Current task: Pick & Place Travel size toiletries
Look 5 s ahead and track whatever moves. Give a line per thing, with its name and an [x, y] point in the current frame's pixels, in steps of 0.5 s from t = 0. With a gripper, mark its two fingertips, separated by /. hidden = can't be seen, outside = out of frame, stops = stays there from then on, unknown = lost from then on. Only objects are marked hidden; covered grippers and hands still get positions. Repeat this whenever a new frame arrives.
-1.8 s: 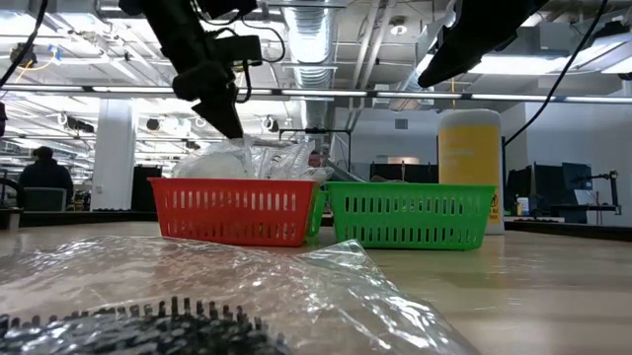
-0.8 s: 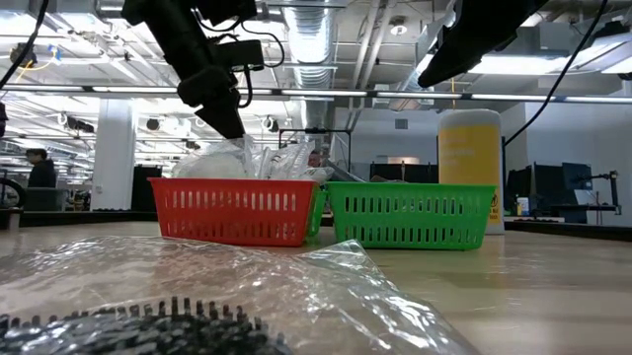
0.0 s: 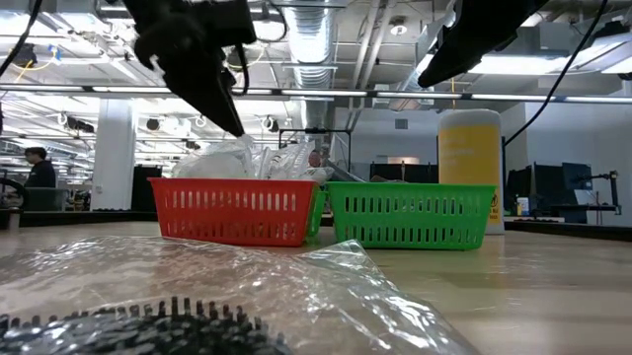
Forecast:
black hairbrush in clear plastic bag: [178, 318] [178, 318] [178, 318] [178, 318] [178, 318] [180, 318] [189, 322] [205, 276] [229, 198] [265, 127] [301, 56]
robot's left gripper: [243, 136]/[239, 135] [198, 77]/[177, 55] [151, 79]/[103, 30] [152, 156]/[100, 111] [156, 209]/[89, 157] [135, 258]/[44, 207] [127, 342]/[48, 328] [77, 337]/[76, 337] [211, 133]/[211, 133] [279, 21]/[279, 21] outside
robot's right gripper: [425, 77]/[419, 85] [425, 77]/[419, 85] [423, 74]/[417, 83] [423, 74]/[417, 83] [423, 74]/[417, 83] [425, 73]/[418, 82] [424, 72]/[417, 81] [424, 72]/[417, 81] [424, 72]/[417, 81] [423, 71]/[417, 81] [418, 64]/[412, 75]

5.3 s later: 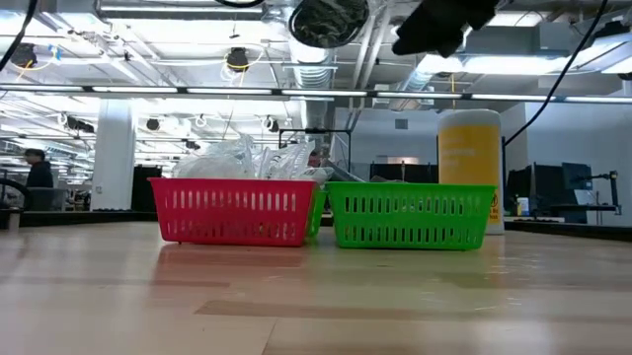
black hairbrush in clear plastic bag: [322, 14] [326, 12] [330, 9] [334, 7] [344, 32] [355, 57] [372, 94] [387, 119] [391, 125] [390, 154] [392, 175]
robot's right gripper: [399, 41]/[394, 54] [366, 5]/[366, 22] outside outside outside [359, 34]/[359, 36] [383, 99]/[384, 99] [393, 113]/[394, 113] [398, 118]/[398, 118] [404, 147]/[403, 146] [392, 169]/[392, 168]

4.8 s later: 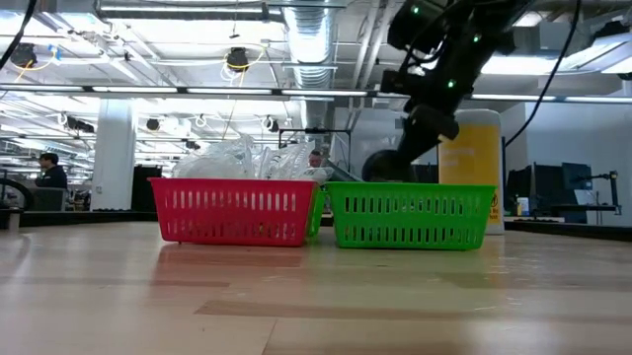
black hairbrush in clear plastic bag: [389, 172] [396, 180] [402, 186] stops
robot's left gripper: outside outside outside [283, 0]/outside [211, 37]/[213, 30] [184, 54]/[183, 45] [171, 53]/[165, 44] [176, 94]/[172, 86] [178, 99]/[177, 92] [179, 105]/[178, 98] [179, 106]/[178, 99]
robot's right gripper: [395, 168]/[395, 168] [388, 168]/[388, 164] [380, 143]/[379, 137] [389, 76]/[386, 85] [425, 29]/[418, 51] [449, 47]/[444, 67] [484, 45]/[471, 68] [507, 64]/[491, 86] [509, 93]/[493, 112] stops

